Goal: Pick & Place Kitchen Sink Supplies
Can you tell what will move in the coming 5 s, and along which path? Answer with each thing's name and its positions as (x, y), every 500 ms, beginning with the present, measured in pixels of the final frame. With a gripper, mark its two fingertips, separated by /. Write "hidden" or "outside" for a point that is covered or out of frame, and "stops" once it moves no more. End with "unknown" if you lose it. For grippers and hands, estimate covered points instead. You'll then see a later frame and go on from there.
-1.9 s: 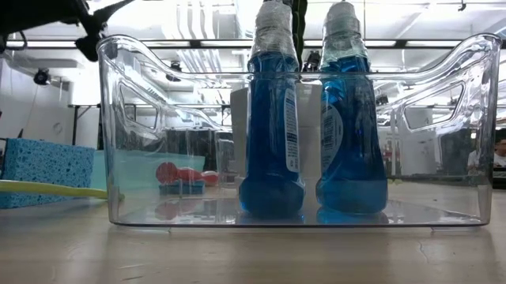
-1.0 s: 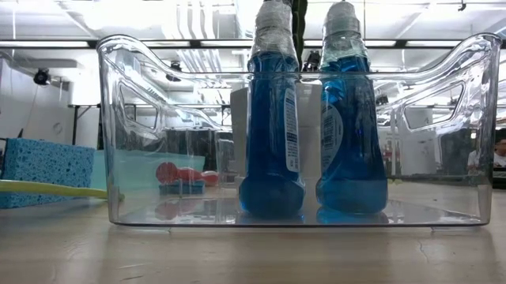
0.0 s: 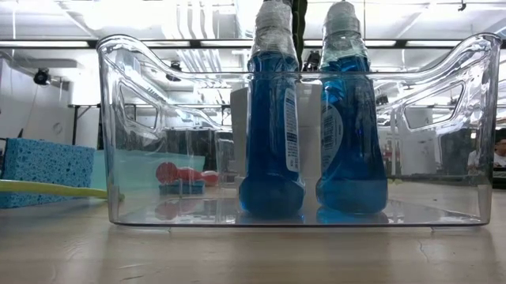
blue-gray scrub brush: hidden hidden hidden hidden hidden (130, 16) (137, 22) (143, 54) (154, 103) (163, 146) hidden
robot's left gripper: outside outside outside outside outside outside (155, 2)/outside (157, 41)/(162, 38) (165, 93)/(169, 91) (169, 129)/(173, 128) (159, 157)/(163, 158)

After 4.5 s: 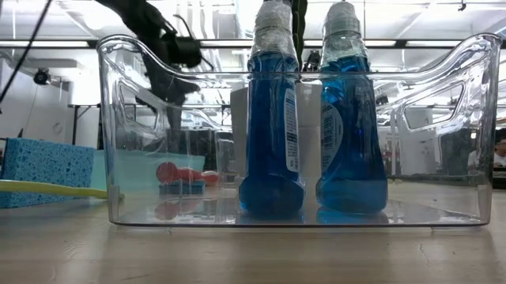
robot's left gripper: (169, 129)/(173, 128) (159, 157)/(163, 158) (154, 171)/(159, 171) (152, 171)/(159, 172) (156, 151)/(166, 151) (161, 101)/(173, 96) (158, 60)/(168, 47) (122, 52)/(135, 37) (102, 88)/(118, 76) (93, 129)/(109, 119) (90, 154)/(105, 146)

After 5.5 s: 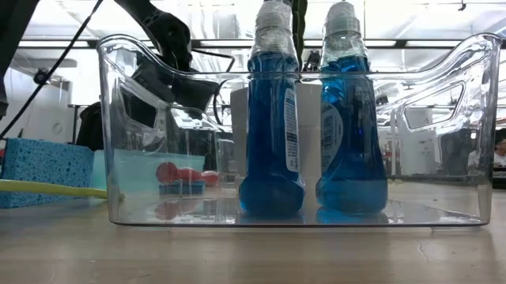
blue sponge: (47, 173) (57, 150) (68, 127) (74, 114) hidden hidden hidden hidden hidden hidden hidden
robot's left gripper: (80, 152)/(93, 144) (84, 155)/(92, 149) (94, 138)/(95, 137) (118, 86)/(120, 85) (165, 50)/(166, 48) (198, 8)/(199, 7) outside outside outside outside outside

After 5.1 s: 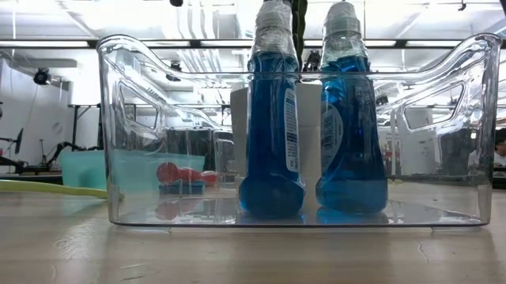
robot's right gripper: outside outside (289, 10)/(289, 10) (293, 49)/(294, 49) (291, 92)/(291, 93) (293, 124)/(293, 124) (292, 134)/(292, 134) (292, 138)/(292, 138) (292, 138)/(293, 139) (291, 137)/(295, 141) (289, 132)/(296, 139)

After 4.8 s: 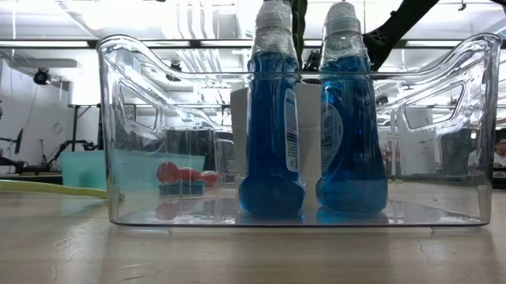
red dish brush: (187, 174) (187, 174) (187, 174) (187, 174) (187, 174) (187, 174) (187, 174) (187, 174) (183, 175) (182, 163) (177, 131)
robot's left gripper: outside outside outside (187, 30)/(193, 18) (159, 81)/(171, 73) (167, 109)/(188, 101) (172, 145)/(196, 141) (175, 168)/(199, 167) (181, 169)/(190, 169) (177, 159)/(182, 159) (172, 123)/(176, 121)
robot's right gripper: (290, 135)/(296, 142) (290, 123)/(297, 131) (295, 102)/(301, 110) (300, 32)/(301, 40) outside/(311, 5) outside outside stops

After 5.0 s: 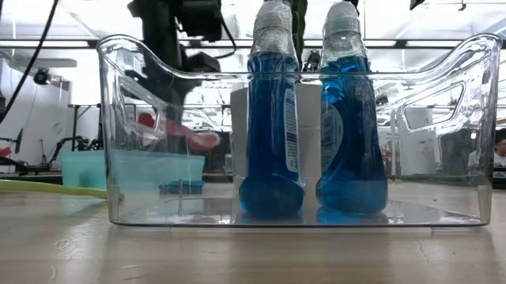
red dish brush: (177, 131) (161, 123) (147, 118) (138, 134) (130, 149) (128, 153) (127, 155) (127, 157) (127, 157) (129, 157) (134, 157)
robot's left gripper: (172, 123)/(176, 121) (138, 108)/(140, 108) (126, 110)/(126, 111) (116, 126)/(116, 127) (107, 146)/(106, 148) (115, 145)/(113, 148) (114, 143)/(116, 144) (109, 145)/(115, 146) (99, 155)/(104, 157) (106, 153)/(107, 154) (116, 148)/(115, 149)

